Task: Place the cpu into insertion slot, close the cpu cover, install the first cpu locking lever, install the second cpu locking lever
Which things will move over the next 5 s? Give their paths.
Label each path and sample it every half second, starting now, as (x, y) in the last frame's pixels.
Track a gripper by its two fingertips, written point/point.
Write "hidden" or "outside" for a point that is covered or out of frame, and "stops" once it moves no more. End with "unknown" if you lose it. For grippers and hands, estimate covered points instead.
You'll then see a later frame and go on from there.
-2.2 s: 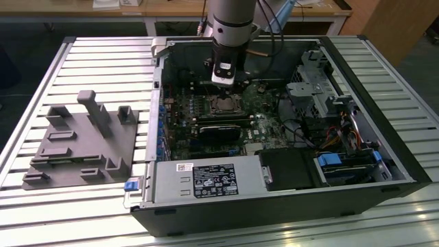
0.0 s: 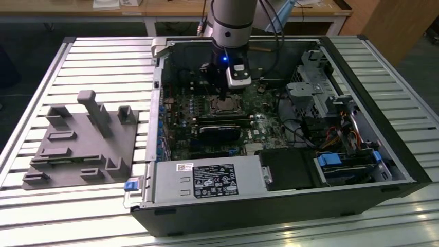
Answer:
gripper: (223, 102)/(223, 102) (223, 102)/(223, 102) (222, 103)/(222, 103) (222, 103)/(222, 103) (223, 104)/(222, 104) (222, 104)/(222, 104) (222, 105)/(222, 105) (220, 105)/(220, 105) (218, 106)/(218, 106) stops

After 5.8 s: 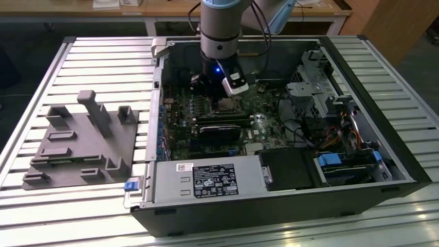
gripper: (215, 109)/(215, 109) (215, 108)/(215, 108) (215, 108)/(215, 108) (215, 106)/(215, 106) (215, 104)/(215, 104) (215, 104)/(215, 104) (215, 103)/(215, 103) (216, 103)/(216, 103) (220, 103)/(220, 103) (225, 102)/(225, 102) (225, 102)/(225, 102)

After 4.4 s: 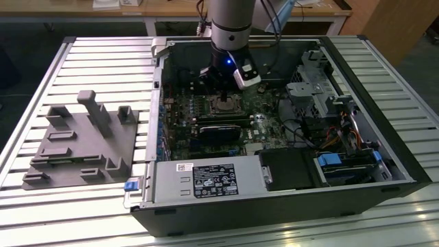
gripper: (224, 103)/(224, 103) (225, 102)/(225, 102) (225, 102)/(225, 102) (226, 100)/(225, 100) (226, 98)/(226, 98) (226, 97)/(226, 97) (226, 97)/(226, 97) (225, 97)/(225, 97) (223, 97)/(223, 97) (220, 97)/(220, 97) (216, 97)/(216, 97)

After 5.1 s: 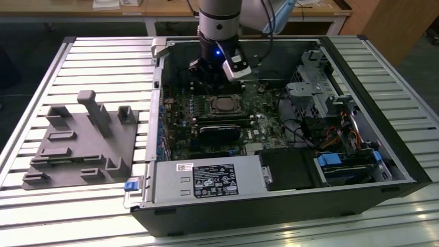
gripper: (215, 97)/(215, 97) (210, 98)/(210, 98) (205, 98)/(205, 98) (202, 97)/(202, 97) (200, 95)/(200, 95) (198, 92)/(198, 92) (197, 89)/(197, 89) (197, 89)/(197, 89) (197, 87)/(197, 87) (199, 86)/(198, 86) (204, 86)/(203, 86)

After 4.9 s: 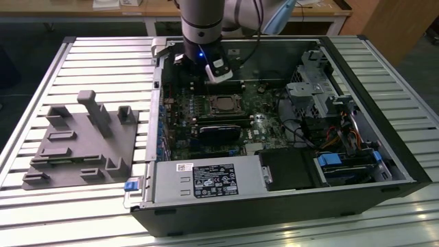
metal cpu locking lever: (209, 89) (215, 89) (219, 90) stops
gripper: (202, 86)/(202, 86) (209, 86)/(208, 86) (215, 86)/(214, 86) (216, 86)/(215, 86) (217, 86)/(217, 86) (219, 87)/(219, 87) (219, 88)/(219, 88) (220, 89)/(219, 89) (220, 90)/(220, 90) stops

